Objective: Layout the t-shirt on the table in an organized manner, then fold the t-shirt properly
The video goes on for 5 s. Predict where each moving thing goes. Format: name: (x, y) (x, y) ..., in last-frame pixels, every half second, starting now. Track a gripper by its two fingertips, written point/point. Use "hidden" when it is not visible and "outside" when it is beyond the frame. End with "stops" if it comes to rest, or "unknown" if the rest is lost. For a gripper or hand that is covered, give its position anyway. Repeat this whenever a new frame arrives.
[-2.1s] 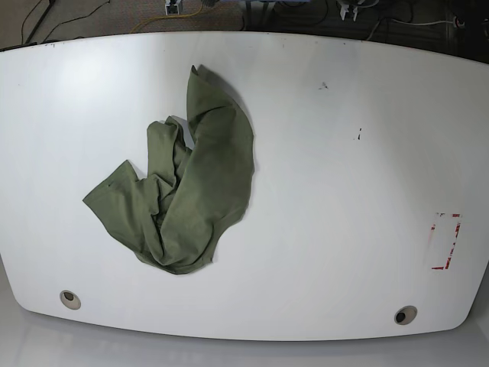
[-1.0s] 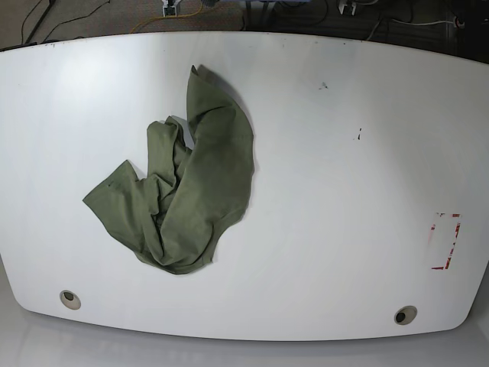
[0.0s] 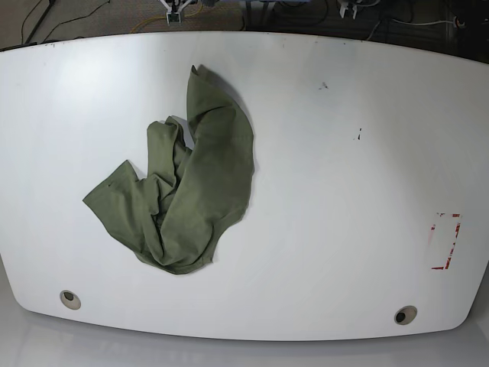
robot's left gripper: outside (344, 1)/outside outside outside outside outside outside (396, 18)/(379, 13) (394, 53)/(376, 49) (389, 77)/(363, 71) (392, 96)/(355, 92)
robot's right gripper: (193, 3)/(189, 3) (192, 5)/(188, 4) outside outside outside outside (165, 1)/(160, 1) (165, 35)/(160, 36) (166, 71)/(160, 71) (197, 107)/(165, 112) (244, 149)/(204, 161)

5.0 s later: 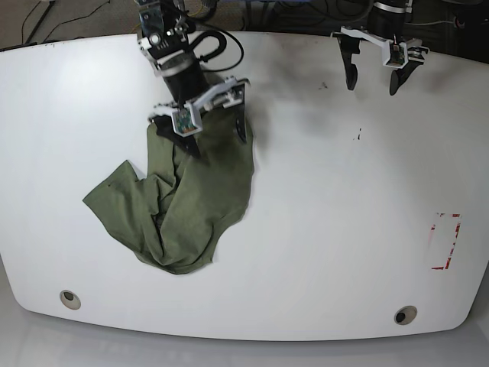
green t-shirt: (185, 187) (185, 187) (185, 187) (184, 187) (177, 184) (170, 180) (171, 175) (194, 177) (237, 212) (278, 243) (285, 252)
robot's left gripper: (392, 96)/(355, 92) (393, 103)/(356, 98) (401, 105)/(365, 102) (401, 106)/(364, 102) (401, 107)/(364, 102) (400, 106)/(364, 101) (400, 106)/(364, 101) (391, 103)/(355, 97) (372, 110)/(335, 103) (353, 118)/(317, 110) (346, 133)/(312, 125)
robot's right gripper: (244, 149)/(204, 161) (264, 186)/(228, 200) (276, 195)/(245, 212) (262, 205)/(232, 220) (246, 205)/(215, 218) (225, 208)/(220, 210) (235, 202)/(232, 203) (277, 251)/(274, 252) (297, 334)/(294, 336) (317, 359)/(313, 362) outside

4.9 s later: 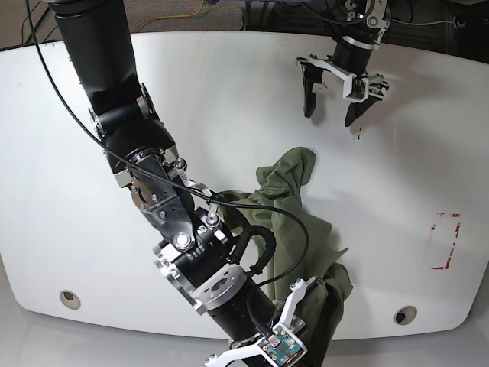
green t-shirt: (286, 251) (280, 255) (280, 262) (287, 266) (289, 272) (286, 281) (269, 271) (244, 271) (257, 284) (271, 299) (290, 321)
robot's left gripper: (345, 127)/(311, 119) (327, 153)/(295, 144) (325, 166)/(294, 158) (321, 175)/(291, 167) (290, 178)/(286, 176) (302, 181)/(301, 181) (343, 203)/(341, 203) (385, 229)/(383, 229) (424, 254)/(422, 254) (466, 293)/(464, 293) outside

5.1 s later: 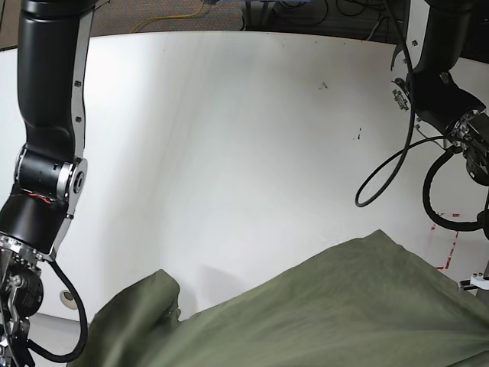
green t-shirt: (294, 325) (283, 310) (275, 270) (275, 218) (271, 178) (275, 162) (278, 150) (280, 145) stops
robot's left gripper: outside outside (476, 236)/(475, 236) (465, 162)/(463, 162) (458, 118)/(456, 118) (455, 99)/(454, 98) (466, 92)/(442, 86) (475, 106)/(442, 100) outside/(460, 160) outside/(468, 196) outside/(463, 199)
robot's right gripper: outside outside (74, 335)/(71, 334) (90, 233)/(87, 232) (100, 165)/(98, 164) (109, 130)/(106, 130) (129, 117)/(102, 109) (124, 136)/(97, 127) (110, 187)/(86, 175) (116, 208)/(95, 195) (133, 217)/(112, 206)

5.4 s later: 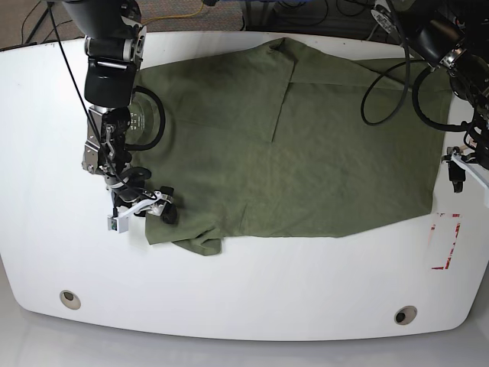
green t-shirt: (280, 145) (280, 145) (280, 145) (280, 145) (279, 145) (278, 146) (283, 145) (290, 169) (284, 234) (300, 311) (306, 338)
robot's left gripper: outside/(459, 194) (485, 191)/(454, 192) (467, 207)/(439, 211) (436, 206)/(412, 213) (429, 213)/(406, 221) (393, 220)/(392, 220) (424, 225)/(423, 225) (452, 246)/(451, 246) (461, 303)/(460, 303) outside outside
robot's right gripper: (170, 220)/(147, 213) (168, 218)/(153, 214) (163, 212)/(161, 212) (163, 210)/(161, 210) (163, 210)/(161, 210) (163, 205)/(161, 205) (157, 209)/(155, 209) (139, 238)/(137, 238) (117, 303)/(115, 303) outside outside

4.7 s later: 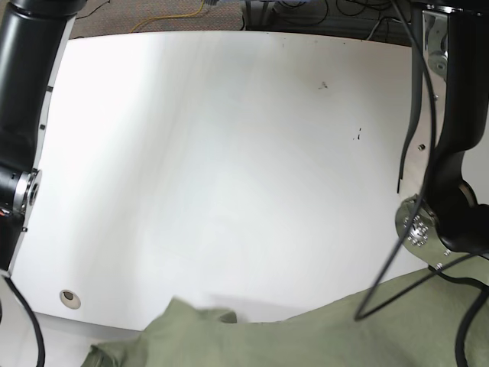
green t-shirt: (313, 340) (296, 333) (271, 321) (251, 261) (250, 226) (256, 205) (260, 196) (261, 192) stops
robot's left gripper: outside outside outside (447, 303)/(446, 303) (443, 208)/(442, 208) (443, 160)/(442, 160) (440, 138)/(439, 138) (438, 133)/(431, 131) (459, 149)/(427, 144) (479, 181)/(447, 177) (475, 176)/(442, 171)
robot's right gripper: outside outside (51, 352)/(49, 353) (72, 253)/(70, 254) (97, 191)/(95, 191) (106, 165)/(104, 166) (112, 157)/(110, 158) (115, 151)/(109, 152) (124, 158)/(87, 162) (117, 170)/(77, 176) (119, 165)/(80, 173)

